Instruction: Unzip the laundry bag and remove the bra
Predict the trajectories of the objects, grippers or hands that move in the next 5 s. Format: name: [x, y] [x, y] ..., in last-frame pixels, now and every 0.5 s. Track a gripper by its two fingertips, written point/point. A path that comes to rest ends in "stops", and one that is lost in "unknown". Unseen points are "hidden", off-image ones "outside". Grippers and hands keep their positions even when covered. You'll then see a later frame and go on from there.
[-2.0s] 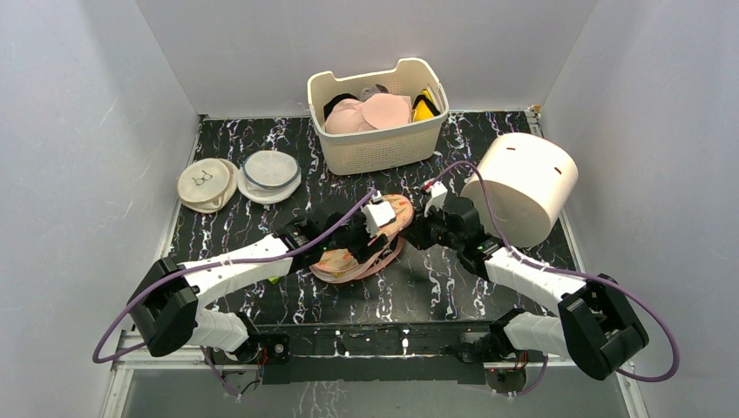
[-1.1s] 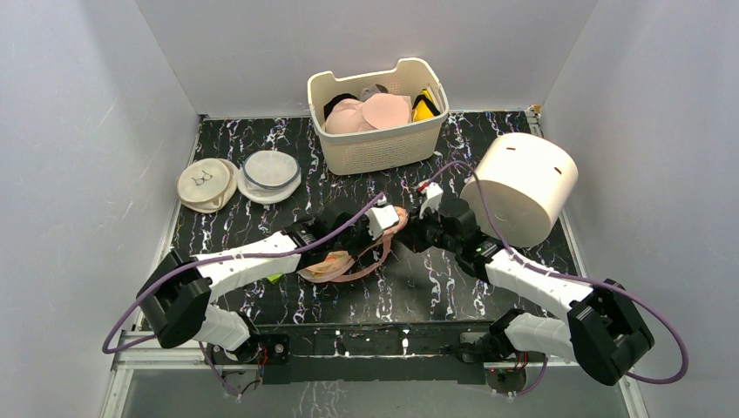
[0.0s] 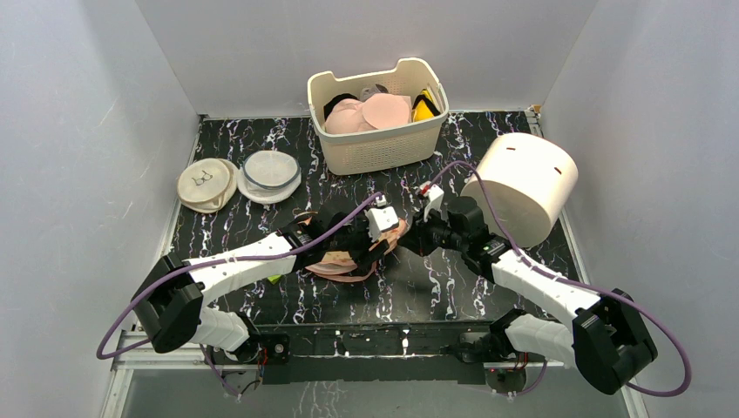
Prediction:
peach patterned laundry bag: [349, 245] [348, 241] [352, 236] [356, 232] [348, 236] [359, 223] [365, 218] [368, 219] [373, 221] stops
robot's left gripper: [377, 236]/[385, 254] [380, 243]/[381, 247] [381, 242]/[381, 242] [378, 237]/[379, 240] [385, 244]/[389, 262] [381, 251]/[381, 252] [378, 243]/[378, 243] [378, 234]/[386, 261] [324, 186]/[354, 208] [233, 174]/[272, 171] [228, 174]/[267, 171]
robot's right gripper: [397, 241]/[397, 241] [386, 246]/[386, 246] [397, 234]/[397, 234] [411, 230]/[411, 230] [394, 245]/[394, 245] [388, 247]/[388, 247] [400, 235]/[400, 235] [405, 236]/[408, 234] [387, 230]/[401, 221] [334, 250]/[351, 236] [336, 250]/[346, 242]

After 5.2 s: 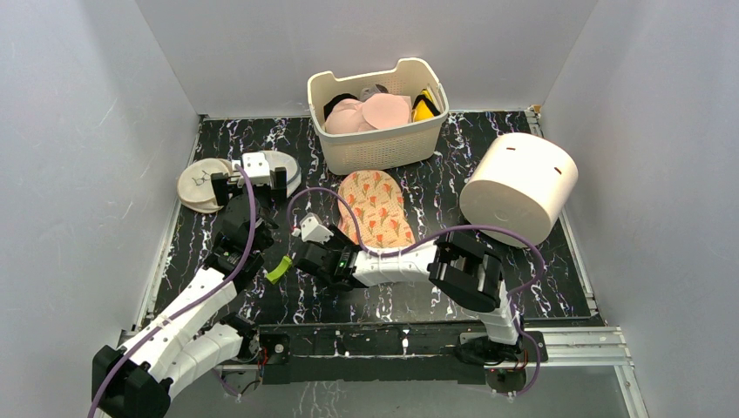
peach patterned laundry bag: [375, 223] [375, 223] [376, 222] [387, 217] [397, 217] [401, 217] stops
mustard yellow bra: hidden hidden [373, 221] [373, 221] [373, 221] [373, 221] [373, 221] [373, 221] [372, 220] [374, 217] [376, 166]
robot's left gripper: [227, 174]/[267, 170] [228, 174]/[267, 170] [229, 174]/[268, 170] [242, 177]/[280, 176] [248, 177]/[285, 179] [261, 176]/[297, 181] [279, 179]/[312, 188] stops
robot's right gripper: [340, 250]/[348, 242] [343, 244]/[343, 244] [386, 211]/[386, 211] [442, 213]/[442, 213] [455, 208]/[457, 208] [391, 215]/[410, 209] [372, 226]/[390, 220] [371, 224]/[377, 221] [372, 212]/[372, 212] [377, 196]/[377, 196] [388, 120]/[388, 120]

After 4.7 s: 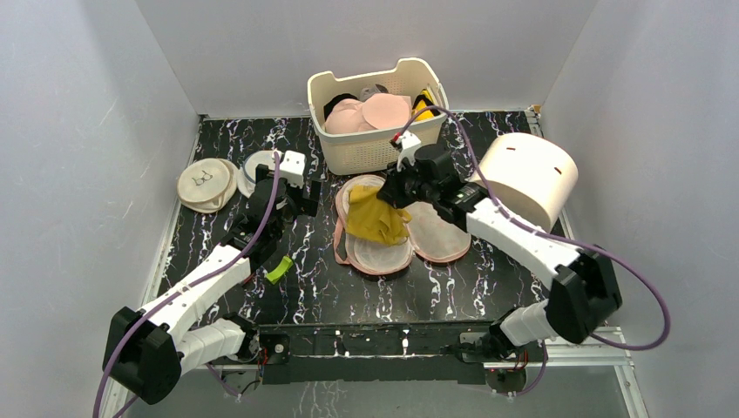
peach patterned laundry bag: [403, 218] [403, 218] [403, 218] [403, 218] [403, 218] [403, 218] [390, 217] [379, 221] stops
mustard yellow bra: [376, 215] [376, 140] [382, 97] [380, 107] stops
robot's right gripper: [377, 194]/[377, 194] [389, 115]/[389, 115] [386, 77]/[386, 77] [362, 107]/[368, 108] [369, 108]/[399, 107] [394, 177]/[424, 170] [387, 230]/[408, 224] [366, 232]/[381, 224] [360, 240]/[380, 229] [414, 191]/[432, 187] [425, 205]/[435, 203]

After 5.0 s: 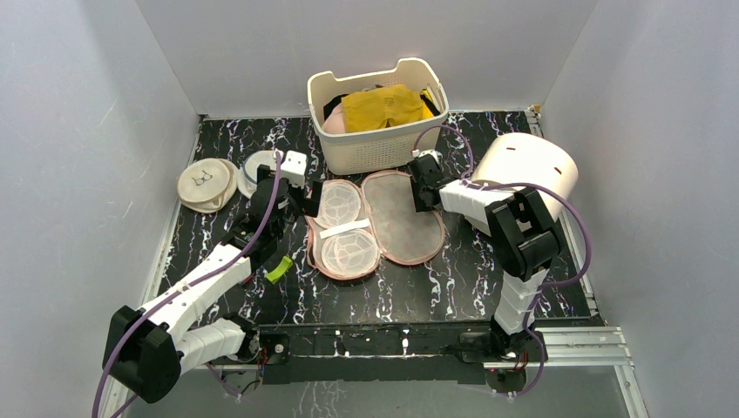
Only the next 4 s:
peach patterned laundry bag: [375, 225] [375, 223] [385, 218] [387, 214] [373, 216] stops
robot's left gripper: [280, 181]/[314, 190] [281, 181]/[314, 190] [281, 181]/[315, 190] [281, 181]/[315, 190] [281, 181]/[315, 190] [281, 181]/[315, 190] [281, 181]/[315, 190] [284, 181]/[317, 190] [288, 157]/[323, 167]
robot's right gripper: [424, 205]/[432, 203] [424, 202]/[424, 202] [428, 183]/[428, 183] [427, 178]/[427, 178] [369, 198]/[369, 198] [352, 207]/[352, 207] [341, 212]/[352, 214] [385, 190]/[414, 184] [452, 149]/[492, 146]

